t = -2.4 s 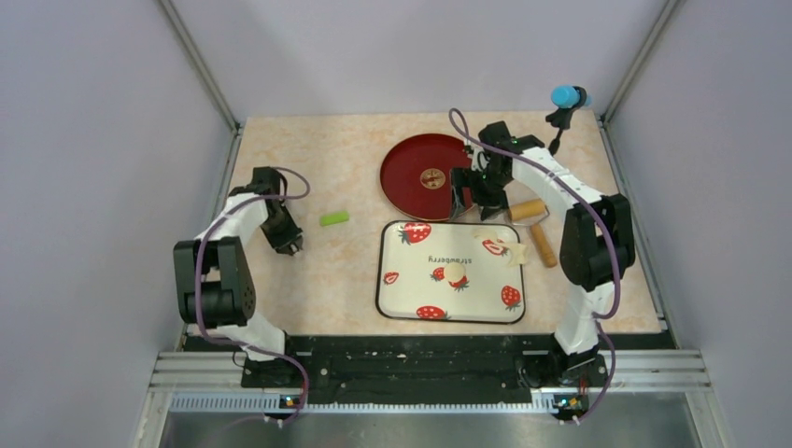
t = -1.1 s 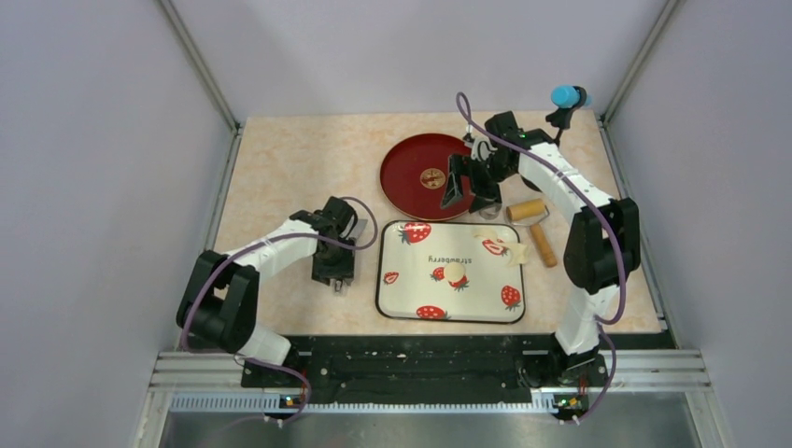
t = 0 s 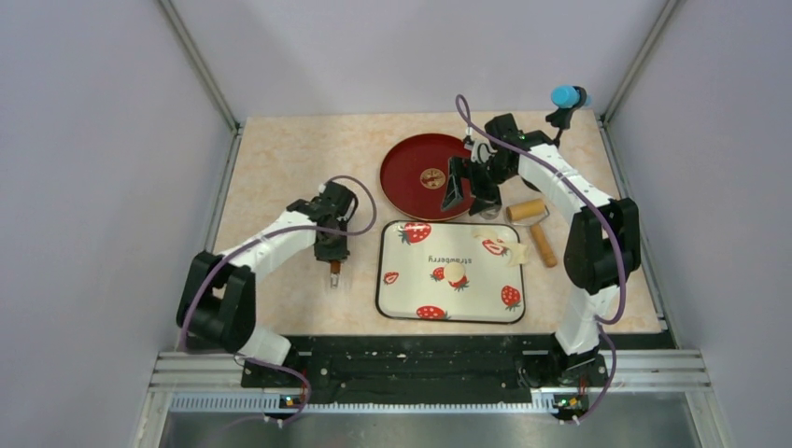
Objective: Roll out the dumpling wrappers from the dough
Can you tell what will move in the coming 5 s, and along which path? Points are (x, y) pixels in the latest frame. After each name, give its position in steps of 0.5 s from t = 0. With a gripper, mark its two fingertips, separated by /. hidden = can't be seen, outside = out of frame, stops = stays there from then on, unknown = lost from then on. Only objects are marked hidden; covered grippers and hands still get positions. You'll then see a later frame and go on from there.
metal scraper with wooden handle: (339, 246) (350, 222) (379, 218) (382, 223) (378, 226) (380, 228) (384, 241) (389, 249) (395, 256) (399, 257) (403, 254)
robot's left gripper: (333, 261)/(341, 260) (335, 240)/(342, 242) (365, 236)/(372, 239) (378, 241)/(385, 244) (367, 237)/(373, 241) (362, 239)/(368, 245) (363, 254)/(368, 261) (370, 258)/(374, 265) (375, 265)/(378, 271) (380, 262)/(383, 269) (384, 259)/(387, 266)
robot's right gripper: (443, 209)/(469, 213) (445, 200)/(470, 205) (423, 192)/(444, 199) (412, 202)/(432, 208) (411, 210)/(433, 215) (442, 195)/(465, 202) (490, 224)/(518, 237) (514, 239)/(542, 255) (507, 256)/(532, 273) (502, 262)/(527, 278) (501, 263)/(525, 279)

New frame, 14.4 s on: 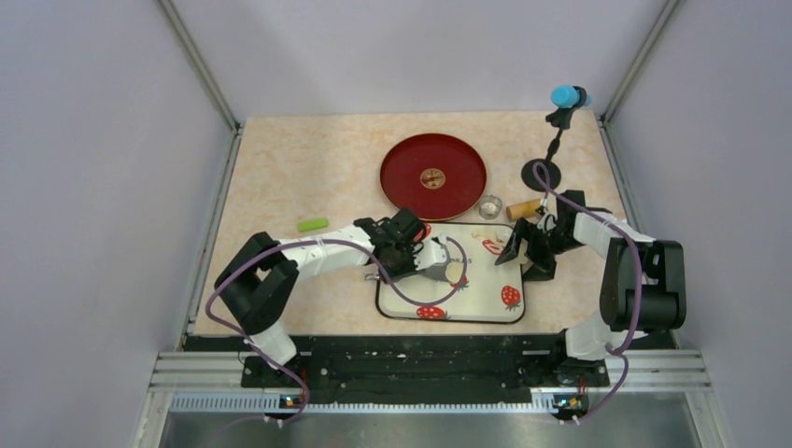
metal scraper with wooden handle: (415, 270) (419, 270) (427, 269) (429, 260) (427, 244) (416, 216) (411, 194) (413, 184) (416, 181) stops
round dough wrapper: (454, 272) (456, 272) (464, 268) (465, 255) (464, 235) (447, 203) (438, 177) stops
robot's left gripper: (396, 272)/(397, 280) (400, 273)/(401, 280) (411, 275)/(413, 281) (411, 269)/(414, 276) (410, 253)/(414, 259) (398, 232)/(403, 237) (393, 205)/(399, 210) (399, 196)/(404, 200) (400, 193)/(406, 197) (400, 187)/(405, 191) (401, 183)/(407, 187)
robot's right gripper: (497, 263)/(520, 278) (497, 263)/(520, 278) (497, 261)/(520, 276) (502, 233)/(527, 248) (484, 217)/(513, 226) (453, 203)/(477, 206) (439, 174)/(452, 177) (431, 173)/(432, 174) (422, 169)/(423, 169) (423, 177)/(424, 177) (426, 176)/(427, 176)

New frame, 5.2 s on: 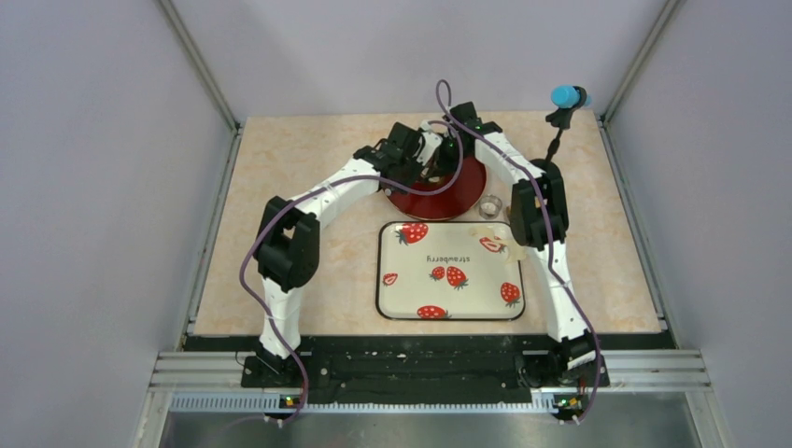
metal scraper with wooden handle: (416, 176) (407, 175) (386, 178) (365, 191) (351, 215) (342, 235) (350, 244) (351, 252) stops
robot's left gripper: (401, 182)/(407, 186) (399, 181)/(404, 186) (379, 172)/(386, 176) (362, 184)/(369, 185) (340, 206)/(347, 206) (336, 237)/(344, 237) (335, 251)/(350, 248) (334, 242)/(359, 232) (330, 228)/(351, 217) (291, 221)/(325, 220) (271, 223)/(304, 219)
robot's right gripper: (426, 177)/(427, 177) (425, 178)/(427, 179) (418, 178)/(433, 182) (420, 176)/(439, 181) (432, 185)/(460, 188) (450, 219)/(481, 221) (458, 223)/(489, 225) (461, 221)/(492, 223) (474, 206)/(507, 203) (523, 227)/(562, 229) (528, 230)/(565, 234)

